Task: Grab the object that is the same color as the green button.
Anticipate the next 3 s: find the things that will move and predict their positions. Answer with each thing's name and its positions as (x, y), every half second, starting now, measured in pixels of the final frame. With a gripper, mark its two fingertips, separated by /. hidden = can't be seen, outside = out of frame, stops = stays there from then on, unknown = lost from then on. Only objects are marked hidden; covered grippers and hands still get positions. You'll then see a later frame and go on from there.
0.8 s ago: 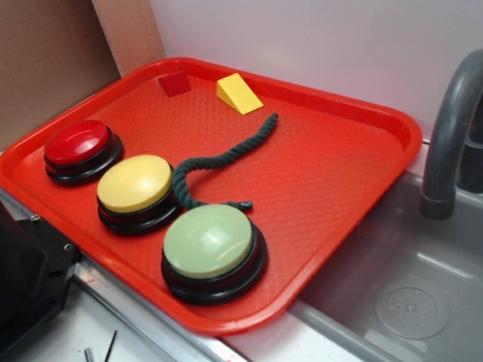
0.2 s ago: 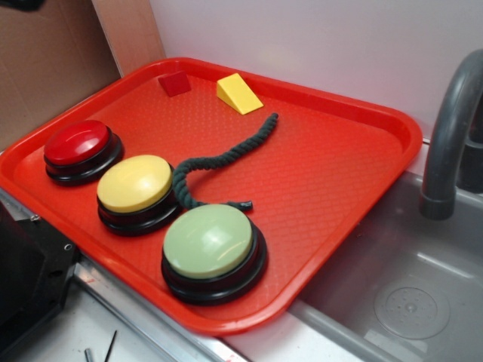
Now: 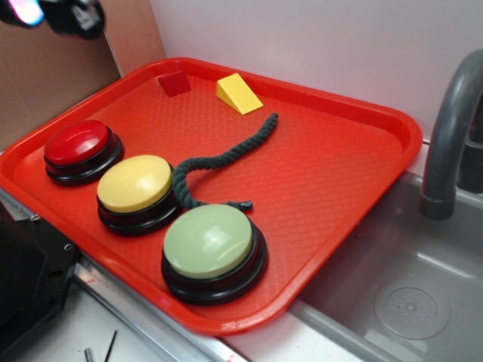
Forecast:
dark green rope: (216, 161) (216, 161) (216, 161) (216, 162) (212, 155) (206, 128) (203, 68)
robot's right gripper: (34, 20)/(84, 27) (116, 90)/(167, 97) (170, 135)/(216, 151) (201, 157)/(235, 171) (202, 158)/(217, 164) (201, 99)/(216, 103) outside

